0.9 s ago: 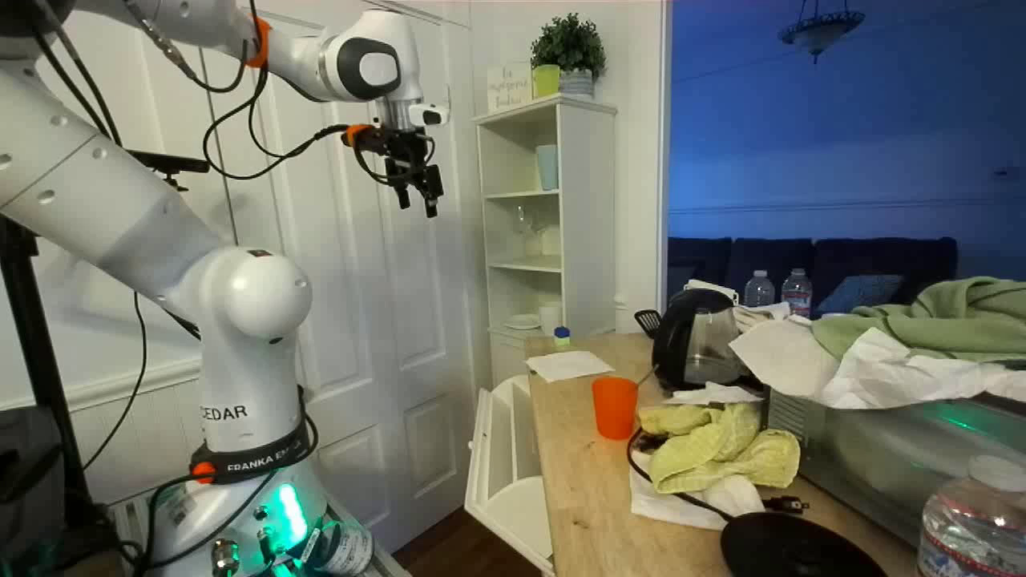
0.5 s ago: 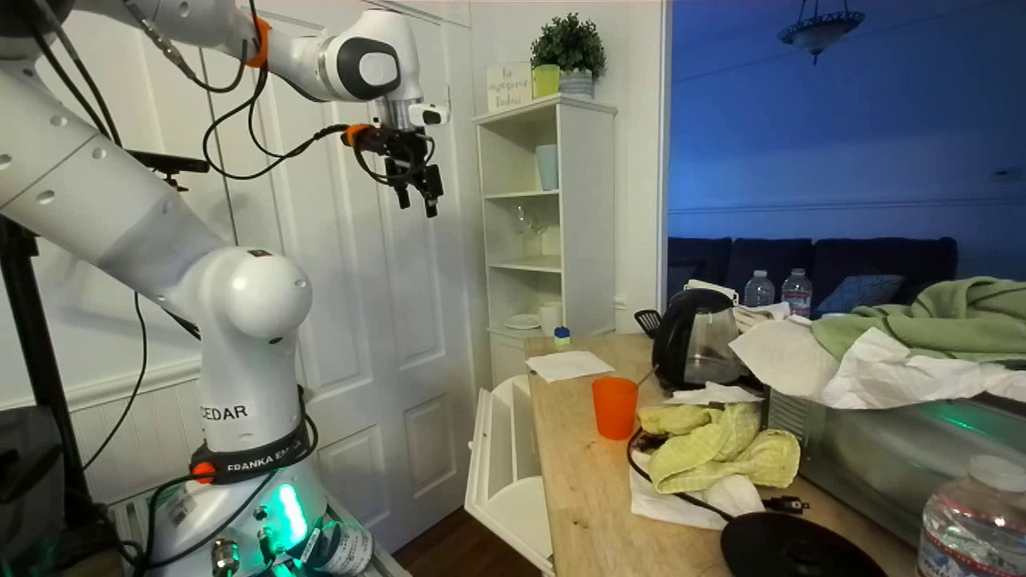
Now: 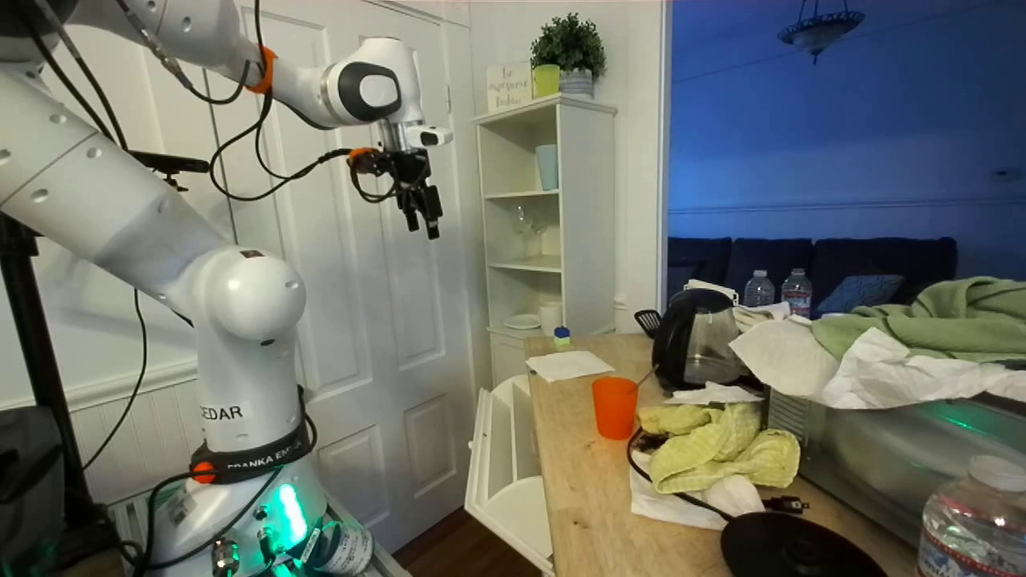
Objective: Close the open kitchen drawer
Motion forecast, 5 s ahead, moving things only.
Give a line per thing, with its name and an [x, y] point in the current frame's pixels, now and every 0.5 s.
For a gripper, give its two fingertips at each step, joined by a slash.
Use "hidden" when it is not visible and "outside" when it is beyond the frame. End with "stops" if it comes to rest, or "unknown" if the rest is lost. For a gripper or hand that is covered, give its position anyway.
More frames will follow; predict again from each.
gripper: [435, 238]/[417, 231] [427, 296]/[422, 288] [435, 315]/[434, 307] [444, 344]/[443, 333] [444, 379]/[446, 369] [444, 386]/[447, 376] [444, 387]/[447, 377] [444, 393]/[446, 383] [443, 410]/[444, 396] [447, 431]/[448, 413] [450, 448]/[453, 429]

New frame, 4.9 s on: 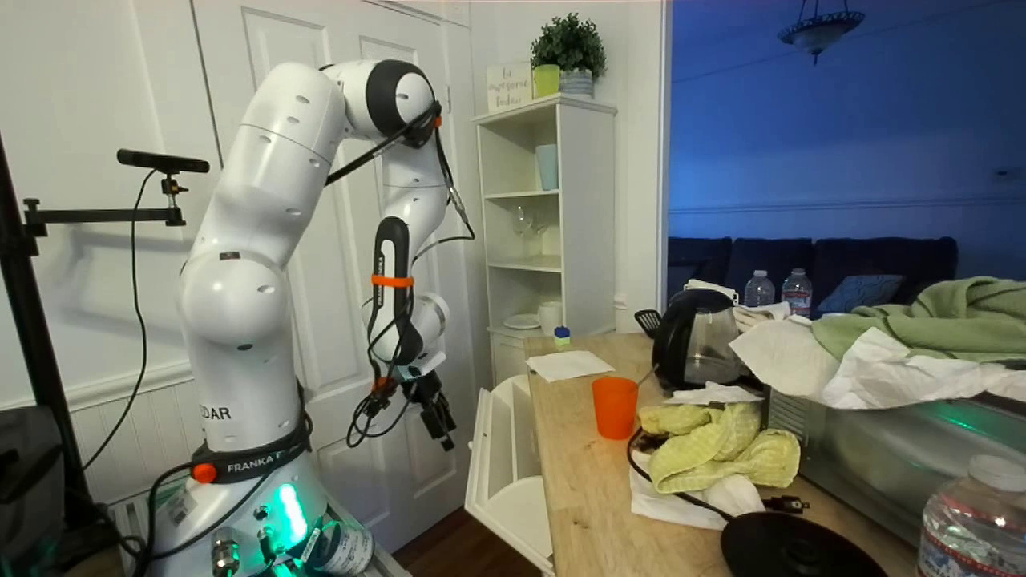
white wooden drawer: [515, 478] [515, 478] [515, 478] [515, 478] [517, 477] [524, 476] [536, 473] [542, 487] stops
gripper: [449, 447]/[451, 428] [456, 457]/[460, 438] [467, 450]/[471, 431] [465, 458]/[468, 440] [471, 453]/[475, 435] [483, 446]/[487, 427] [505, 435]/[508, 416] [507, 437]/[509, 418] [499, 427]/[502, 408] [488, 415]/[492, 400] [457, 409]/[460, 399]

